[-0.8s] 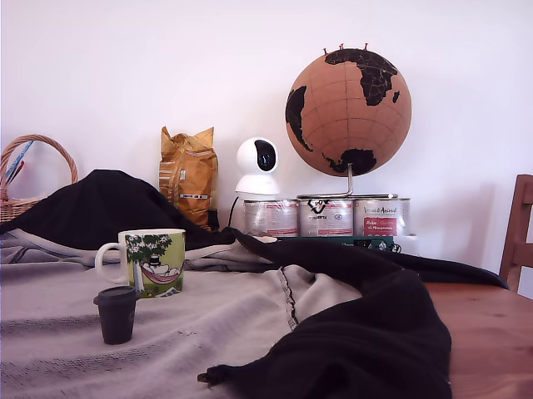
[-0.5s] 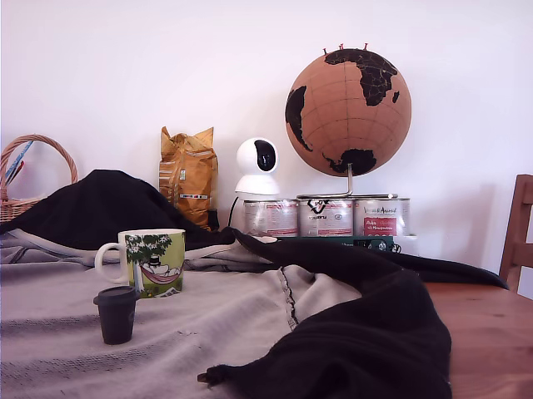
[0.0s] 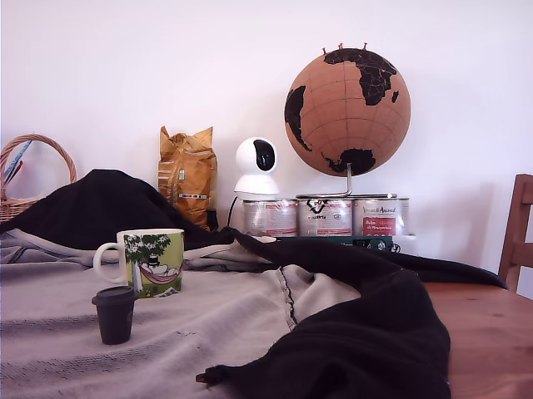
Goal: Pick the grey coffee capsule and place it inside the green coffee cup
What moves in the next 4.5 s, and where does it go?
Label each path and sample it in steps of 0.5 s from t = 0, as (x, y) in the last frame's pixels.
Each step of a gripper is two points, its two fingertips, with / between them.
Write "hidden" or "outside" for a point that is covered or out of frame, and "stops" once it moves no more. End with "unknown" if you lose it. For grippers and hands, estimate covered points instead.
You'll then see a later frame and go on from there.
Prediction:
grey coffee capsule: (117, 314) (117, 314) (117, 314) (117, 314) (147, 265) (168, 174) (149, 169) hidden hidden hidden
gripper: outside (18, 140)/(20, 137) (63, 264)/(86, 262) (97, 299)/(131, 302) (142, 292)/(160, 293) (193, 163)/(210, 161) (143, 172)/(160, 171) (148, 207)/(176, 205) (129, 123)/(153, 120) (30, 66)/(35, 65)

